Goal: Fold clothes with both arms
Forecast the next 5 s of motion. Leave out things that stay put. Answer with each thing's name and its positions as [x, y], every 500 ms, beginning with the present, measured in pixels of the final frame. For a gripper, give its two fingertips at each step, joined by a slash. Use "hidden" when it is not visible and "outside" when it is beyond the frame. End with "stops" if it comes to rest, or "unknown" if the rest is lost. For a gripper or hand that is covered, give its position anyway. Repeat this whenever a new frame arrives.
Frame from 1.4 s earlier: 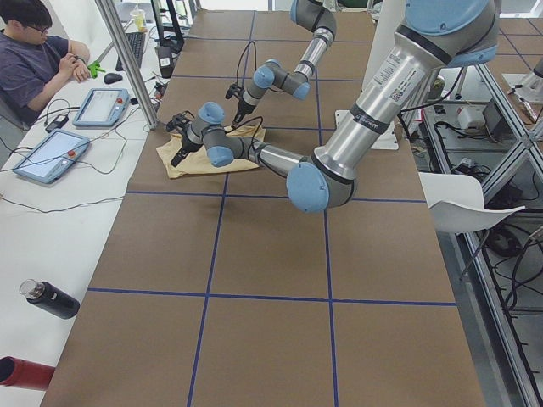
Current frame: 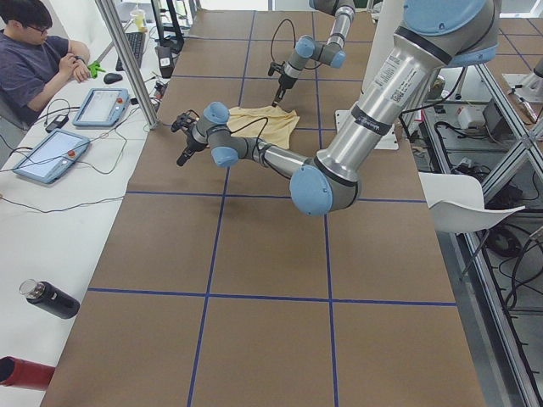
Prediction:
robot's right gripper: [273, 107]/[273, 106] [272, 111]/[274, 104] [275, 122]/[277, 110] [279, 123]/[280, 110] [278, 120]/[277, 106] [277, 119]/[276, 105] [280, 121]/[279, 107] [281, 119]/[280, 104] [283, 106]/[281, 91] [281, 101]/[279, 87] [266, 110]/[265, 96]

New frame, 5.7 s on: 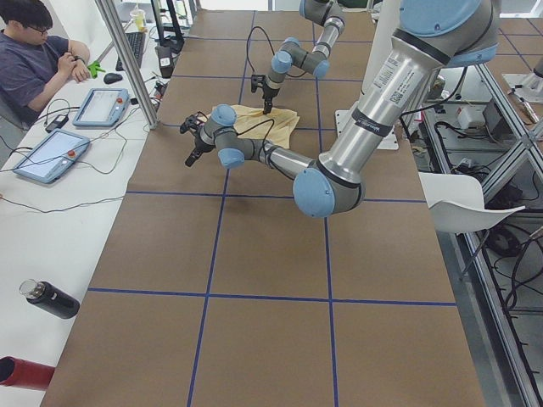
robot's left gripper: [188, 165]/[200, 152] [189, 165]/[200, 152] [190, 162]/[202, 149] [224, 154]/[233, 139] [266, 155]/[271, 137] [280, 153]/[283, 138] [284, 151]/[285, 144] [285, 151]/[286, 145] [286, 152]/[287, 145] [287, 151]/[288, 146] [288, 147]/[288, 147]
robot's right gripper: [265, 114]/[265, 100] [263, 107]/[263, 93] [263, 94]/[262, 80] [265, 93]/[266, 82] [271, 94]/[273, 86] [272, 94]/[275, 86] [273, 95]/[275, 86] [273, 95]/[275, 86] [273, 95]/[275, 87] [273, 95]/[275, 87] [276, 98]/[278, 90]

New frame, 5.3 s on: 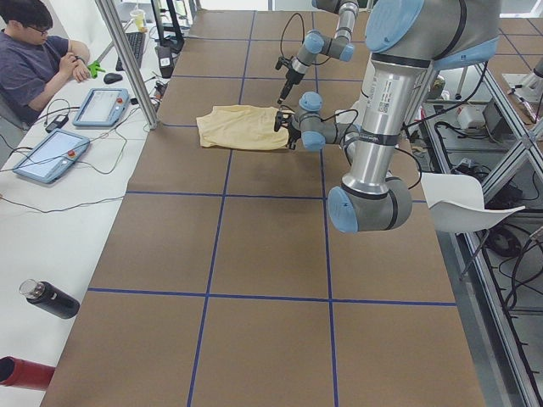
pale yellow shirt: [247, 128] [247, 128] [247, 128] [247, 128] [247, 128] [247, 128] [247, 128] [247, 128] [248, 127] [259, 124] [262, 124]
robot's left gripper: [288, 147]/[288, 147] [288, 147]/[288, 146] [289, 147]/[289, 146] [290, 147]/[290, 146] [290, 147]/[290, 146] [290, 147]/[290, 146] [290, 146]/[290, 146] [290, 146]/[290, 146] [291, 142]/[291, 142] [304, 127]/[305, 127] [320, 118]/[320, 118]
robot's right gripper: [279, 104]/[282, 96] [279, 109]/[281, 103] [274, 114]/[276, 109] [273, 113]/[274, 107] [273, 113]/[274, 108] [274, 113]/[275, 108] [274, 113]/[275, 108] [274, 111]/[274, 109] [274, 109]/[274, 109] [283, 101]/[283, 101] [292, 94]/[292, 94]

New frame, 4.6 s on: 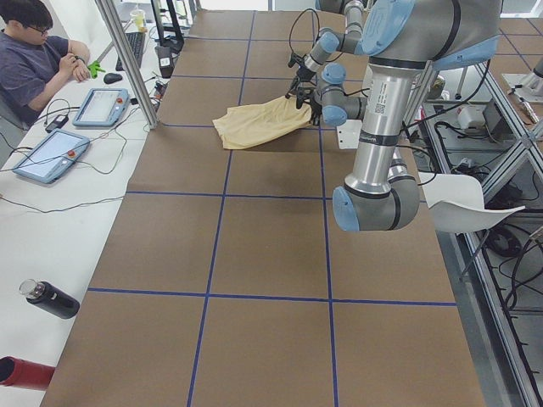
pale yellow shirt: [261, 124] [262, 124] [263, 124] [258, 126] [251, 129] [245, 131] stops
robot's left gripper: [310, 124]/[310, 123] [319, 119]/[319, 119] [303, 113]/[303, 112] [274, 114]/[274, 114] [238, 126]/[238, 125] [219, 145]/[219, 144] [209, 156]/[218, 146] [201, 169]/[216, 158] [199, 174]/[215, 162] stops
robot's right gripper: [286, 99]/[286, 98] [291, 95]/[291, 94] [279, 92]/[279, 92] [263, 92]/[263, 92] [253, 99]/[253, 99] [250, 106]/[250, 104] [248, 107]/[250, 98] [251, 128]/[257, 116] [249, 135]/[255, 124] [247, 135]/[252, 125] [243, 133]/[248, 124]

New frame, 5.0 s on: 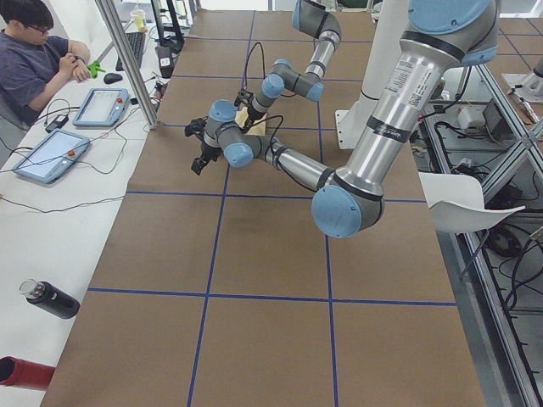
robot's left gripper: [198, 173]/[214, 161] [198, 174]/[214, 161] [198, 174]/[213, 162] [199, 172]/[215, 160] [214, 174]/[230, 161] [211, 196]/[231, 184] [211, 242]/[232, 224] [219, 278]/[236, 253] [243, 292]/[257, 263] [256, 305]/[266, 274] [261, 311]/[268, 278]
robot's right gripper: [243, 133]/[247, 124] [227, 123]/[229, 114] [209, 112]/[211, 105] [221, 112]/[224, 99] [239, 74]/[240, 64] [251, 36]/[249, 26] [275, 11]/[271, 3] [291, 3]/outside [286, 4]/outside stops

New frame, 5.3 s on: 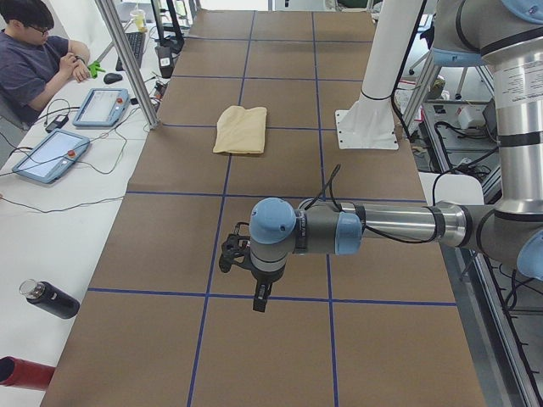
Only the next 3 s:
robot's left gripper: [261, 305]/[269, 273] [258, 293]/[267, 263] [252, 290]/[262, 260] stops

